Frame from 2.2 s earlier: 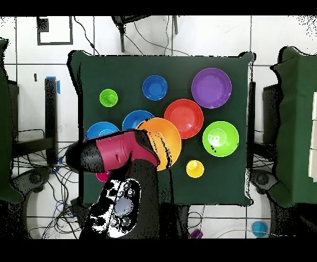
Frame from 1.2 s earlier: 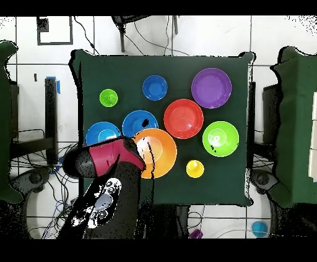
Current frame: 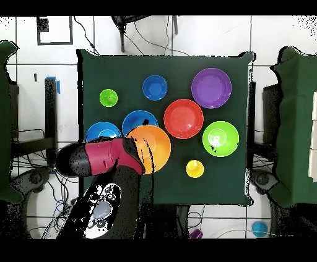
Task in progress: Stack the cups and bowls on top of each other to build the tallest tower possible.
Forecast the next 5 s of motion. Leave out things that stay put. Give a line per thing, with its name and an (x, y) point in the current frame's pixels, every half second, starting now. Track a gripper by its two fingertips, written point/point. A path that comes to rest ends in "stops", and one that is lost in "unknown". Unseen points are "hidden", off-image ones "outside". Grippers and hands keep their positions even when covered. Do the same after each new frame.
orange bowl: (146, 149) (147, 146) (146, 141) (144, 137) (143, 135) (142, 133) (141, 133) (141, 132) stops
gripper: (124, 140)/(124, 140) (125, 137)/(125, 137) (123, 131)/(123, 131) (123, 127)/(123, 127) (122, 126)/(122, 126) (120, 125)/(120, 125) (120, 126)/(120, 126) (120, 124)/(120, 124) (120, 124)/(120, 124) (120, 124)/(120, 124) (116, 122)/(126, 124)

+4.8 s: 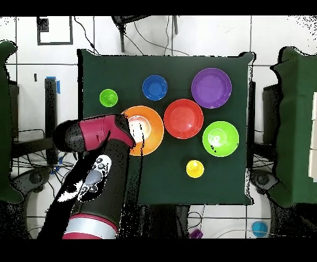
gripper: (116, 122)/(125, 125) (116, 121)/(126, 124) (115, 119)/(125, 122) (114, 117)/(124, 120) (114, 117)/(124, 119) (104, 118)/(114, 121) (93, 123)/(103, 126) (89, 113)/(99, 116) (81, 102)/(91, 104) (77, 95)/(88, 98) (82, 86)/(92, 88)

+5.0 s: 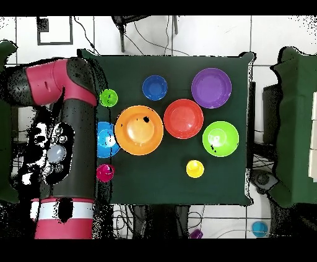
gripper: (81, 86)/(92, 89) (93, 71)/(104, 75) (102, 62)/(112, 66) (100, 58)/(110, 62) (101, 54)/(112, 57) (120, 50)/(131, 53) (141, 41)/(153, 46) (158, 43)/(168, 48) (158, 53)/(167, 57) (154, 61)/(163, 64) (153, 60)/(163, 64)

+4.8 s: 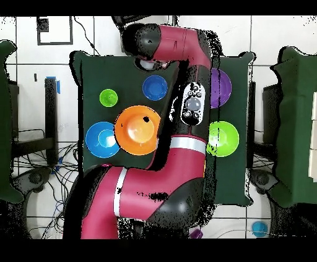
gripper: (153, 61)/(163, 64) (153, 59)/(163, 63) (149, 57)/(159, 61) (142, 57)/(152, 60) (141, 58)/(151, 61) (142, 61)/(151, 65) (143, 63)/(152, 66) (144, 60)/(153, 63) stops

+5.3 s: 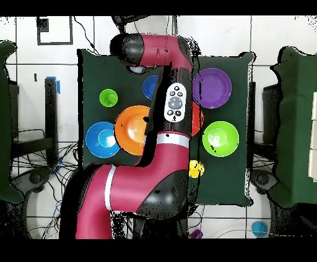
small dark blue bowl: (155, 88) (155, 88) (155, 88) (155, 88) (155, 88) (155, 88) (155, 88) (155, 88) (155, 88) (151, 81) (149, 82)
gripper: (145, 60)/(154, 63) (145, 63)/(154, 66) (144, 64)/(154, 67) (145, 71)/(154, 75) (146, 81)/(154, 84) (146, 85)/(155, 88) (144, 84)/(153, 87) (142, 81)/(151, 84) (141, 76)/(150, 78) (141, 80)/(149, 82) (140, 79)/(149, 82)

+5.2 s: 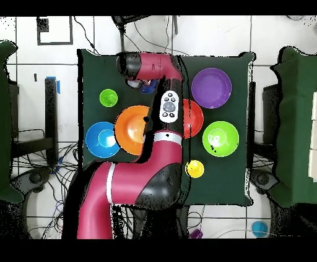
small dark blue bowl: (148, 83) (151, 82) (153, 81) (154, 80) (154, 80) (153, 78) (152, 74) (151, 70) (149, 70) (149, 73) (150, 75)
gripper: (140, 79)/(148, 82) (138, 82)/(147, 84) (142, 80)/(144, 80) (143, 76)/(143, 76) (143, 77)/(143, 77) (142, 74)/(142, 74) (141, 68)/(141, 68) (139, 65)/(139, 65) (137, 65)/(137, 65) (138, 66)/(138, 66) (139, 71)/(139, 71)

